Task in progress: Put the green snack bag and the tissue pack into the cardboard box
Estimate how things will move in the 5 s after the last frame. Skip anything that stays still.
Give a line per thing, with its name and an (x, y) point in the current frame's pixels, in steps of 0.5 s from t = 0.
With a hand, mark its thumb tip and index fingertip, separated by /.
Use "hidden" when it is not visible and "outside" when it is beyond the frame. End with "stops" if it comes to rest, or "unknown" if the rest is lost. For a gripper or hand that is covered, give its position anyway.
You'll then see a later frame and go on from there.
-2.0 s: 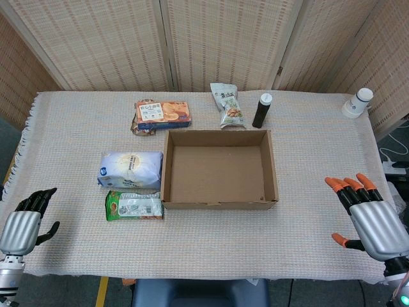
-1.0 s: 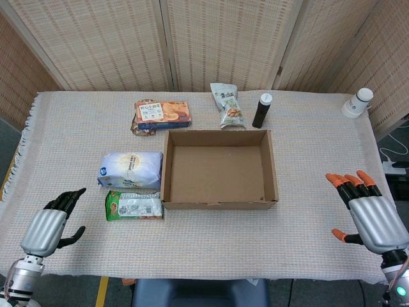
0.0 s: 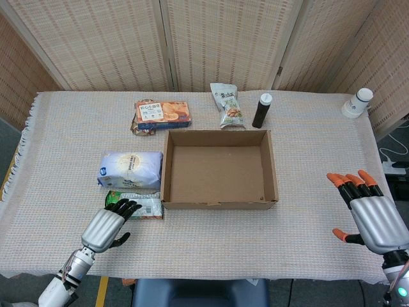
green snack bag: (134, 205) (134, 205) (134, 205) (133, 205) (131, 207) (127, 208) (125, 197) (178, 179) (216, 166) (220, 184) (219, 189)
left robot hand: (128, 234)/(141, 206) (133, 224)/(145, 196) (133, 219)/(144, 192) (130, 219)/(139, 195) (129, 216)/(135, 202) (123, 214)/(127, 200) (119, 205)/(125, 189) (170, 187)/(180, 169) (208, 175)/(218, 157) (218, 171)/(237, 137) (190, 169)/(212, 132)
right robot hand: (334, 230)/(328, 174) (333, 227)/(329, 171) (333, 222)/(329, 167) (333, 222)/(329, 167) (333, 222)/(329, 166) (334, 221)/(330, 166) (334, 221)/(331, 166) (338, 220)/(336, 164) stops

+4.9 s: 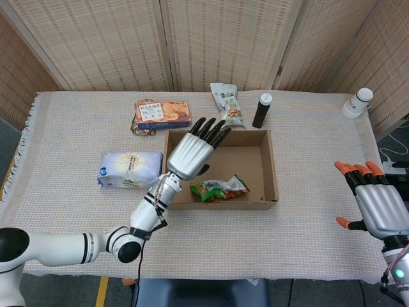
pale blue tissue pack: (130, 169) (130, 169) (130, 169) (130, 169) (130, 170) (127, 168) (113, 135) (172, 138) (226, 160) (232, 167) (232, 167)
left robot hand: (208, 166)/(231, 129) (141, 177)/(159, 141) (131, 185)/(144, 148) (126, 185)/(138, 150) (123, 184)/(134, 149) (119, 179)/(126, 151) (106, 150)/(116, 118) (160, 154)/(178, 118) (219, 170)/(234, 140) (209, 155)/(225, 119) (139, 156)/(149, 114)

